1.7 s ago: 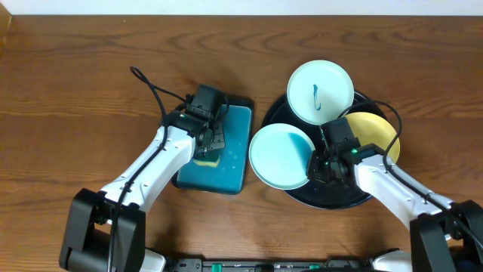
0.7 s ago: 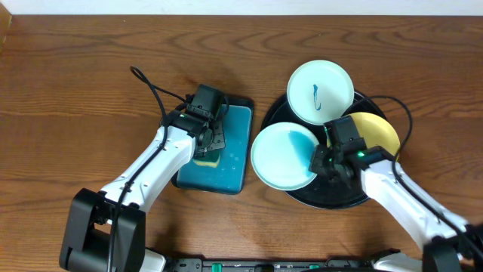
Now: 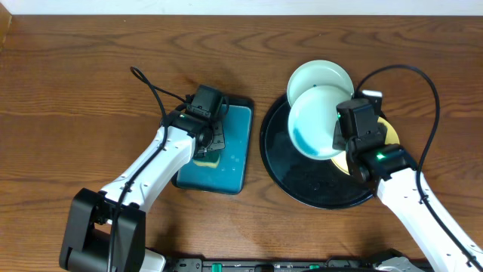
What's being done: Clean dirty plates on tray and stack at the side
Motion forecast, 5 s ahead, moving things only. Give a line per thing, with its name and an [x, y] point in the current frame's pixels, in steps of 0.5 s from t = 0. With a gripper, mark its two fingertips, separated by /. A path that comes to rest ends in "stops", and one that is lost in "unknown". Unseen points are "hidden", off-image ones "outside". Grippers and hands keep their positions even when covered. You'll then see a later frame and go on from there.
pale green plate: [322, 122] [324, 111] [317, 98] [313, 92] [328, 94] [351, 98] [387, 104] [427, 121] [438, 133] [442, 136] [442, 136]
robot's right gripper: [358, 123]/[358, 123] [355, 100]/[355, 100] [335, 86]/[335, 86] [333, 86]/[333, 86] [334, 86]/[334, 86] [366, 113]/[366, 113] [419, 126]/[419, 126] [451, 157]/[451, 157] [449, 155]/[450, 160] [421, 147]/[421, 147] [410, 128]/[410, 128]

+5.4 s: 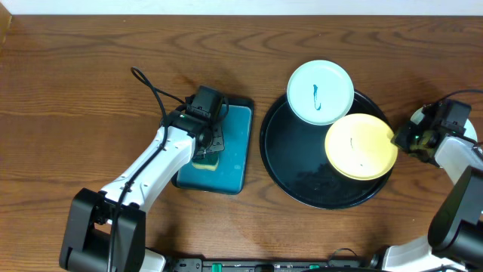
yellow plate: [361, 147] [346, 148] [331, 150] [316, 152] [314, 154] [312, 155] [312, 155] [305, 158] [299, 161] stops
pale green plate with blue streak: [320, 92] [306, 93] [292, 94] [278, 96] [277, 97] [277, 97] [277, 97] [280, 97] stops
round black tray: [327, 148] [314, 149] [301, 150] [287, 152] stops
rectangular tub of blue water: [214, 144] [206, 145] [199, 145] [184, 147] [181, 147] stops
robot's right gripper: [398, 139]/[398, 139] [384, 131]/[384, 131] [367, 130]/[367, 130] [351, 132]/[354, 134] [348, 137]/[356, 141] [335, 146]/[345, 146] [333, 144]/[344, 143] [337, 154]/[340, 153] [325, 159]/[331, 159] [322, 150]/[333, 149] [323, 150]/[334, 149]

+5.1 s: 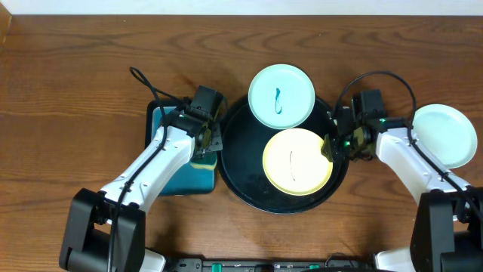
yellow plate: [297, 162] [295, 162] [292, 163] [292, 163] [288, 163] [285, 163] stops
green and yellow sponge: [205, 154] [205, 154] [205, 154] [205, 154] [205, 154] [205, 154] [205, 154] [210, 152] [238, 148] [273, 148] [283, 167]
robot's left gripper: [211, 137]/[213, 137] [211, 137]/[213, 137] [211, 137]/[213, 137] [211, 137]/[213, 137] [211, 137]/[213, 137] [211, 137]/[213, 137] [211, 137]/[213, 137] [213, 136]/[215, 136] [248, 133]/[250, 133] [283, 138]/[285, 138] [293, 160]/[294, 161]
robot's right gripper: [323, 152]/[334, 151] [322, 157]/[330, 156] [325, 162]/[325, 162] [325, 162]/[325, 162] [320, 163]/[320, 163] [319, 163]/[319, 163] [315, 162]/[316, 162] stops

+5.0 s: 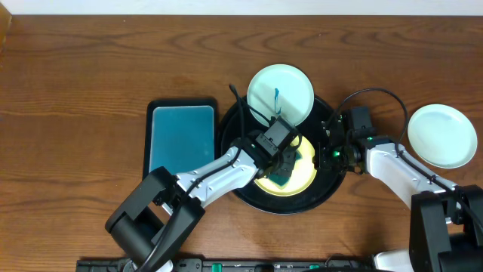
green and yellow sponge: [283, 167] [278, 165] [281, 168] [284, 170] [264, 160] [236, 153] [200, 150] [190, 154] [191, 156] [190, 152] [183, 139]
robot's left gripper: [293, 160]/[294, 161] [277, 153]/[279, 154] [293, 157]/[295, 158] [294, 168]/[295, 169] [271, 148]/[273, 148] [242, 136]/[244, 136] [197, 129]/[199, 129] [194, 138]/[196, 138] [195, 144]/[197, 143] [196, 137]/[198, 137] [186, 122]/[188, 122]

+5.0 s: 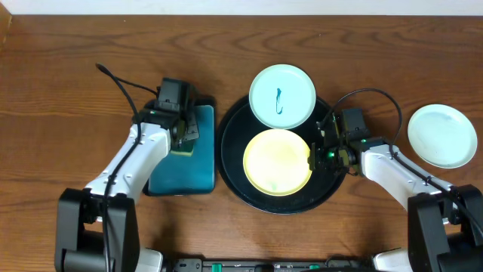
yellow plate: [278, 162] [278, 162] [278, 162] [277, 162] [274, 161] [266, 157] [275, 149] [286, 140] [284, 137] [280, 132] [276, 127]
green and yellow sponge: [183, 139] [186, 148] [186, 153] [186, 158] [187, 163] stops
robot's left gripper: [186, 122]/[188, 122] [188, 133]/[190, 132] [187, 137]/[189, 136] [189, 146]/[191, 146] stops
robot's right gripper: [309, 161]/[309, 161] [309, 161]/[309, 161] [309, 161]/[309, 161] [309, 161]/[309, 161] [306, 163]/[306, 163] [292, 152]/[292, 152] [306, 148]/[306, 148] [325, 131]/[325, 131] [308, 120]/[308, 120] [292, 126]/[292, 126] [289, 117]/[289, 117]

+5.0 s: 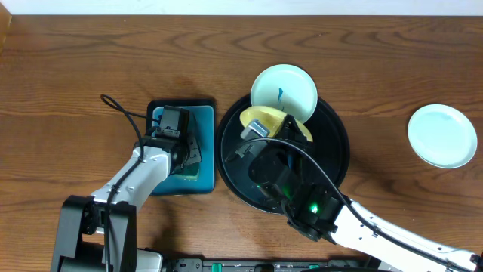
yellow plate: [276, 127] [279, 124] [279, 124] [301, 125] [356, 110] [421, 128] [441, 132] [443, 134] stops
robot's right gripper: [289, 117]/[289, 117] [289, 110]/[289, 110] [289, 110]/[289, 110] [328, 123]/[328, 123] [382, 125]/[382, 125] [442, 157]/[442, 157] [454, 157]/[454, 163] [426, 109]/[431, 124] [351, 92]/[366, 97] [325, 77]/[348, 73] [314, 97]/[327, 99]

